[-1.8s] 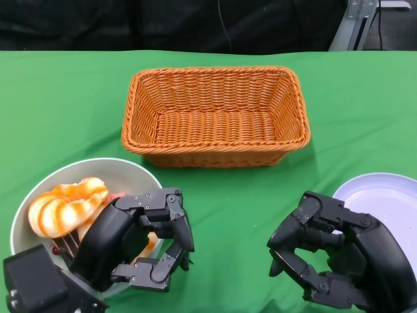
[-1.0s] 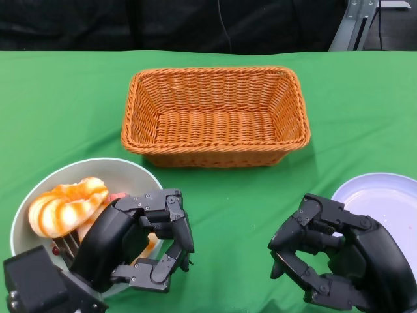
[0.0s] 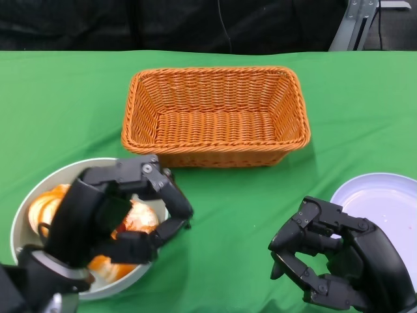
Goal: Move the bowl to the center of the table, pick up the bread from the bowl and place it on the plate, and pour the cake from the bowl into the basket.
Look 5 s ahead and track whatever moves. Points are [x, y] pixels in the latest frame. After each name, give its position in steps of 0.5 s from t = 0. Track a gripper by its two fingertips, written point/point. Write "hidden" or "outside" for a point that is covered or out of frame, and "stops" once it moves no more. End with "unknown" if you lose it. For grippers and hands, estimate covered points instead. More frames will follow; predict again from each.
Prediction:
grey bowl: [89, 228] [89, 228] [89, 228] [89, 228] [89, 228] [90, 228] [96, 228] [116, 228] [150, 227] [176, 225] [189, 224]
orange-striped ring bread: [68, 207] [68, 207] [68, 207] [68, 207] [68, 207] [68, 207] [74, 207] [92, 207] [123, 209] [147, 211] [159, 212]
orange-striped ring bread: [119, 239] [119, 239] [119, 239] [119, 239] [119, 239] [119, 239] [125, 239] [145, 238] [178, 235] [203, 230] [216, 227]
chocolate cake slice: hidden hidden [69, 250] [69, 250] [69, 250] [70, 250] [75, 251] [95, 252] [129, 253] [156, 254] [170, 255]
pink cake slice: hidden hidden [117, 203] [117, 203] [117, 203] [117, 203] [122, 203] [138, 202] [163, 200] [180, 199] hidden
left gripper: [187, 217]/[191, 214] [126, 185]/[111, 159] [64, 153]/[32, 104] [46, 166]/[8, 122] [50, 200]/[17, 156] [55, 213]/[29, 172] [58, 211]/[34, 174] [70, 214]/[51, 176] [100, 224]/[86, 182] [124, 234]/[115, 193] [136, 242]/[130, 198]
right gripper: [272, 254]/[270, 248] [271, 253]/[269, 248] [271, 253]/[267, 248] [268, 252]/[266, 247] [267, 254]/[264, 248] [265, 255]/[263, 249] [265, 255]/[263, 250] [265, 255]/[263, 250] [264, 255]/[261, 250] [265, 252]/[262, 246] [265, 249]/[262, 243]

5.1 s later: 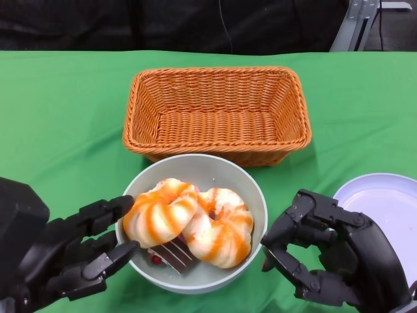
grey bowl: [192, 224] [199, 224] [208, 223] [214, 224] [220, 225] stops
orange-striped ring bread: [161, 213] [167, 216] [176, 218] [184, 223] [191, 229] [194, 231] stops
orange-striped ring bread: [218, 227] [223, 224] [231, 221] [235, 218] [239, 216] stops
chocolate cake slice: [173, 255] [180, 256] [191, 257] [199, 259] [208, 261] [211, 261] stops
left gripper: [138, 244]/[133, 199] [143, 258]/[142, 207] [151, 264]/[153, 213] [160, 277]/[165, 223] [169, 290]/[177, 233] [160, 281]/[166, 223] [145, 263]/[147, 205] [137, 255]/[140, 195] [119, 205]/[113, 142] [117, 190]/[111, 129] [114, 172]/[110, 121]

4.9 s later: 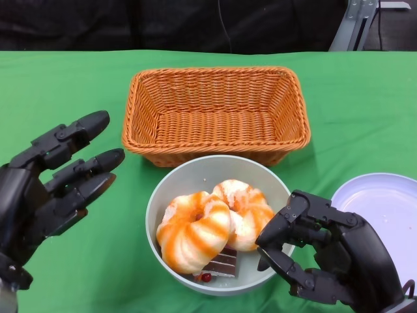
grey bowl: [222, 225] [222, 225] [222, 225] [222, 225] [222, 225] [222, 225] [222, 225] [222, 225] [220, 225] [216, 225] [213, 225]
orange-striped ring bread: [194, 231] [194, 231] [194, 231] [194, 231] [194, 231] [194, 231] [194, 231] [194, 231] [192, 232] [188, 233] [185, 234]
left gripper: [115, 175]/[108, 115] [113, 160]/[117, 142] [110, 171]/[112, 166] [113, 171]/[113, 167] [116, 174]/[118, 169] [120, 176]/[122, 171] [124, 173]/[125, 169] [120, 168]/[121, 165] [115, 164]/[115, 161] [109, 159]/[109, 157] [104, 156]/[105, 154]
right gripper: [259, 248]/[256, 243] [261, 249]/[259, 244] [265, 249]/[263, 243] [270, 248]/[264, 242] [255, 252]/[229, 218] [239, 256]/[193, 194] [230, 259]/[177, 200] [224, 257]/[178, 207] [219, 253]/[177, 211] [213, 247]/[170, 214] [209, 243]/[164, 217]

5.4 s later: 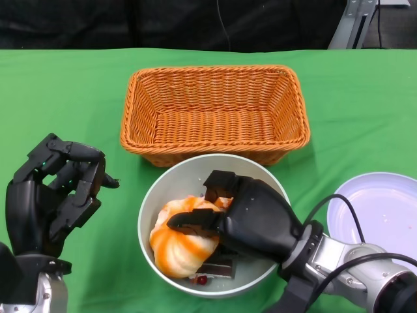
orange-striped ring bread: [186, 236] [186, 222] [182, 201] [198, 186] [244, 167] [306, 157] [346, 159] [370, 169] [384, 188] [385, 197] [380, 206]
left gripper: [104, 158]/[104, 155] [104, 161]/[105, 158] [104, 164]/[104, 161] [102, 163]/[102, 160] [99, 165]/[100, 162] [99, 166]/[100, 162] [98, 166]/[99, 163] [95, 168]/[96, 165] [96, 171]/[97, 168] stops
right gripper: [210, 245]/[168, 224] [208, 236]/[173, 217] [205, 220]/[171, 192] [222, 210]/[189, 177] [266, 194]/[237, 156] [321, 190]/[299, 146] [356, 195]/[340, 149] [377, 205]/[365, 159] [390, 223]/[381, 177] [393, 232]/[382, 188] [387, 239]/[376, 194]

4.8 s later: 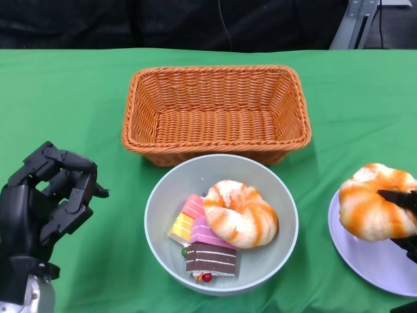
orange-striped ring bread: [382, 202] [377, 211] [377, 217] [374, 222] [372, 225] [372, 227] [371, 228] [371, 226] [371, 226] [369, 228] [371, 230]
left gripper: [96, 172]/[96, 168] [95, 173]/[96, 168] [94, 173]/[95, 168] [93, 175]/[96, 171] [96, 177]/[99, 173] [96, 180]/[100, 175] [95, 181]/[100, 177] [94, 182]/[100, 177] stops
right gripper: [390, 236]/[378, 192] [384, 243]/[373, 198] [384, 247]/[372, 204] [381, 252]/[369, 208] [381, 254]/[367, 211] [383, 256]/[368, 213] [381, 258]/[372, 208] [378, 254]/[372, 199] [377, 254]/[374, 192] [369, 257]/[366, 192] [368, 259]/[369, 191]

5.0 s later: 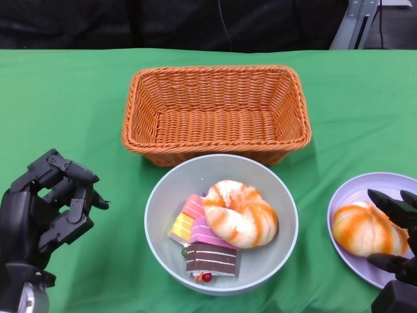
left gripper: [92, 184]/[98, 180] [91, 185]/[97, 180] [91, 185]/[97, 181] [93, 185]/[99, 181] [96, 187]/[101, 183] [100, 189]/[104, 185] [103, 189]/[105, 185] [105, 190]/[106, 186] [107, 193]/[108, 189] [108, 197]/[110, 193] [107, 198]/[110, 193]
right gripper: [368, 259]/[369, 191] [367, 258]/[369, 190] [348, 245]/[352, 171] [319, 228]/[316, 160] [284, 235]/[271, 163] [250, 243]/[226, 166] [247, 244]/[219, 175] [244, 246]/[211, 184] [243, 249]/[212, 191] [243, 252]/[214, 198] [238, 252]/[208, 201]

